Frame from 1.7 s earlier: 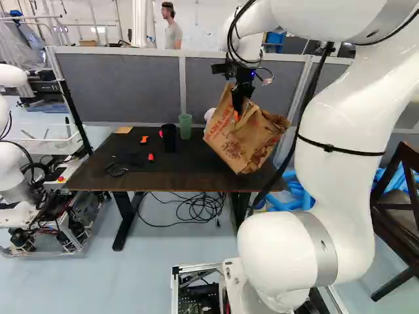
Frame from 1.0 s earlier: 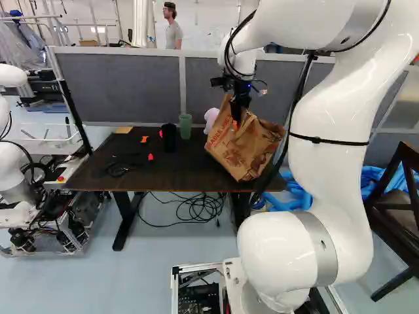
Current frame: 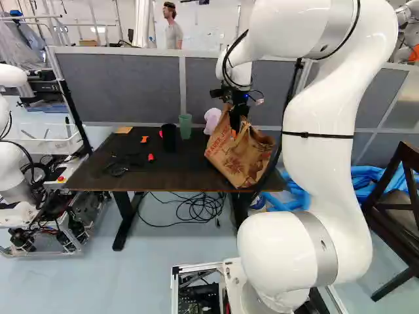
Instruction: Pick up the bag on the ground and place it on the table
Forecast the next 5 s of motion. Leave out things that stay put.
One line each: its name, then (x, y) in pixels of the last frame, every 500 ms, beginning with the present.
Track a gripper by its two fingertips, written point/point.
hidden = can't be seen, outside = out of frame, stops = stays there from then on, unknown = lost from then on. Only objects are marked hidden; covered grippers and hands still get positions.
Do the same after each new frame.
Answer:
brown paper bag: (239, 149) (237, 150) (235, 151) (234, 151) (234, 151) (234, 151) (234, 151) (233, 149) (232, 147) (227, 138) (222, 129)
robot's right gripper: (237, 139)/(238, 138) (230, 139)/(244, 134) (228, 136)/(247, 129) (228, 131)/(247, 123) (227, 127)/(248, 119) (229, 121)/(250, 113) (230, 113)/(252, 104) (230, 109)/(253, 100) stops

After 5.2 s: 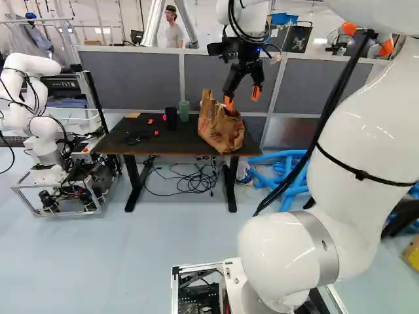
robot's right gripper: (230, 109)/(253, 100) (230, 109)/(253, 100) (230, 110)/(253, 101) (228, 112)/(251, 103) (226, 117)/(249, 107) (222, 122)/(245, 112) (218, 127)/(242, 118) (216, 132)/(240, 124) (214, 135)/(240, 129) (215, 137)/(241, 134) (215, 139)/(243, 137)

